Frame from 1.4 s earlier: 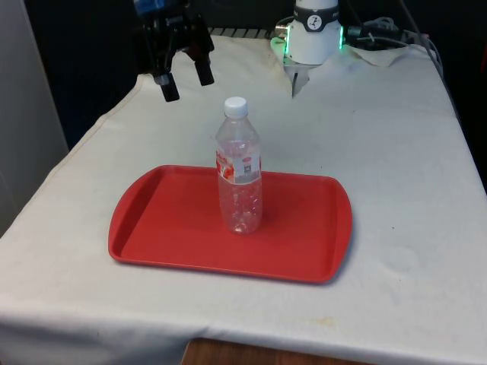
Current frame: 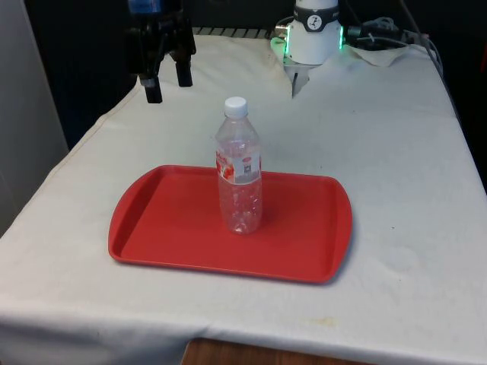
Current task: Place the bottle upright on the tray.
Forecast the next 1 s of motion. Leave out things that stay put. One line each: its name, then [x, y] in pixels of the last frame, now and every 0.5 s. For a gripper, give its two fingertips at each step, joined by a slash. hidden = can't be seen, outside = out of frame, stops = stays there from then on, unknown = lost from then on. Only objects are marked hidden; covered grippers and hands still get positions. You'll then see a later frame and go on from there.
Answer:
black robot gripper: [154, 102]/[185, 85] [149, 93]/[179, 76] [145, 74]/[176, 58]

